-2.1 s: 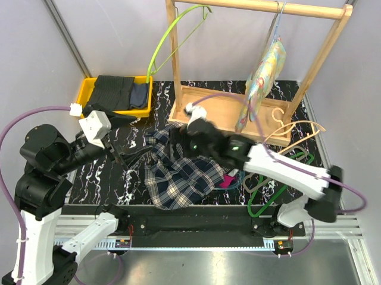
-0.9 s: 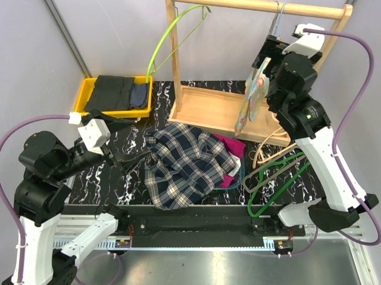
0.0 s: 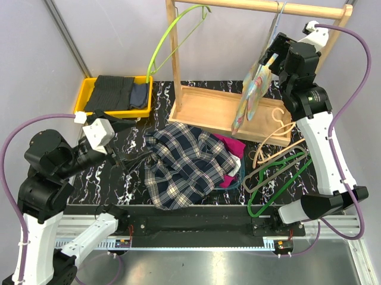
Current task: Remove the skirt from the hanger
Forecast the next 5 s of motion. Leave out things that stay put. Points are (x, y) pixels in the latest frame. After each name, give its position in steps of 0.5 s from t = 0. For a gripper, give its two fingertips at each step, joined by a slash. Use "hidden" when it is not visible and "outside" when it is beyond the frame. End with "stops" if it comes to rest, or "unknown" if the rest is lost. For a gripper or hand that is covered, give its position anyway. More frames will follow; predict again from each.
floral pastel skirt: (256, 88) (261, 83) (273, 83) (279, 80) (269, 100) (258, 126) (262, 117) (266, 99) (269, 83) (275, 95) (273, 122)
light blue wire hanger: (266, 53) (270, 50) (283, 49) (293, 46) (286, 62) (276, 77) (275, 73) (278, 61) (281, 44) (291, 53) (294, 80)
grey hanger: (265, 45) (266, 43) (266, 43) (267, 43) (266, 50) (261, 66) (259, 53) (254, 35) (255, 33) (263, 42) (274, 73)
lime green hanger: (176, 38) (176, 38) (177, 39) (178, 41) (175, 48) (172, 68) (177, 60) (185, 48) (186, 47) (193, 56) (193, 83)
wooden clothes rack: (247, 71) (247, 71) (248, 71) (249, 70) (250, 73) (250, 79) (250, 77) (250, 72) (251, 70) (254, 71) (259, 81)
peach plastic hanger: (286, 137) (286, 137) (287, 136) (288, 134) (287, 133) (286, 134) (285, 134) (284, 134) (283, 131) (284, 128) (285, 128)
robot's left gripper: (137, 123)/(153, 149) (135, 123)/(151, 149) (136, 124)/(152, 150) (136, 126)/(152, 152) (136, 126)/(152, 152) (149, 120)/(162, 144) (145, 121)/(158, 146) (142, 121)/(157, 147) (139, 123)/(154, 148) (138, 123)/(153, 149) (142, 122)/(157, 148)
robot's right gripper: (268, 51)/(290, 61) (270, 56)/(279, 61) (291, 55)/(291, 55) (297, 43)/(297, 43) (292, 57)/(292, 57) (282, 102)/(282, 102) (278, 59)/(278, 59) (286, 51)/(286, 51) (286, 38)/(286, 38) (298, 40)/(298, 40) (302, 80)/(302, 80)

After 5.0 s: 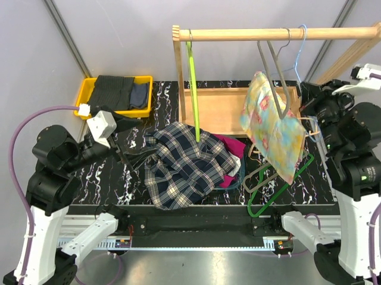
floral pastel skirt: (273, 125) (279, 105) (266, 77) (259, 78) (261, 80) (259, 80) (250, 79) (243, 77) (255, 77) stops
light blue wire hanger: (295, 83) (291, 62) (277, 44) (269, 45) (265, 50) (260, 50) (254, 50) (249, 49) (255, 50) stops
grey hanger: (276, 76) (269, 54) (267, 42) (263, 42) (256, 40) (257, 41) (257, 40) (253, 38) (252, 37) (254, 39) (257, 41)
lime green hanger: (193, 86) (195, 61) (195, 52) (196, 53) (196, 51) (197, 51) (198, 53) stops
wooden clothes rack: (259, 82) (256, 74) (255, 70) stops
robot's left gripper: (144, 121)/(158, 147) (142, 121)/(156, 148) (138, 121)/(154, 147) (136, 123)/(152, 149) (135, 124)/(152, 150) (134, 124)/(151, 150) (135, 126)/(151, 151) stops
robot's right gripper: (303, 82)/(303, 82) (295, 55)/(295, 55) (304, 32)/(304, 32) (293, 22)/(308, 23) (281, 17)/(294, 20) (275, 15)/(292, 19) (265, 18)/(282, 22) (263, 52)/(283, 56) (241, 108)/(256, 111) (240, 109)/(253, 112) (229, 118)/(238, 124)

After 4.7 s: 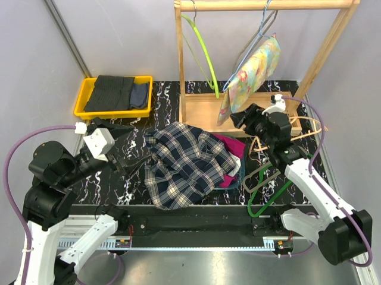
floral pastel skirt: (252, 77) (256, 75) (256, 75) (256, 74) (250, 77) (249, 75) (249, 83) (252, 104) (234, 136) (209, 168) (191, 167)
light blue wire hanger: (251, 49) (255, 49) (258, 49) (261, 49) (259, 49) (260, 49) (261, 50) (268, 53) (265, 51) (260, 49) (265, 50)
robot's right gripper: (232, 115)/(244, 120) (217, 118)/(227, 122) (206, 122)/(224, 124) (219, 127)/(238, 131) (232, 136)/(252, 141) (236, 124)/(253, 130) (244, 129)/(244, 129) (236, 163)/(236, 163) (219, 187)/(219, 187) (199, 128)/(199, 128) (173, 101)/(173, 101)

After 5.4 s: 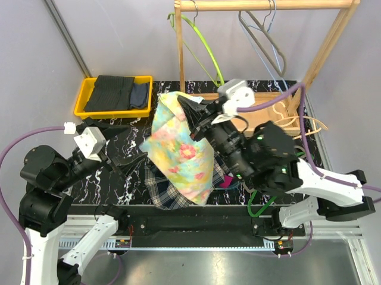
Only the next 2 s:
floral pastel skirt: (182, 150) (201, 153) (207, 166) (210, 168) (207, 165)
robot's right gripper: (179, 95)/(179, 95) (187, 101)/(187, 101) (183, 170)/(183, 170) (172, 184)/(186, 180) (193, 148)/(212, 140)

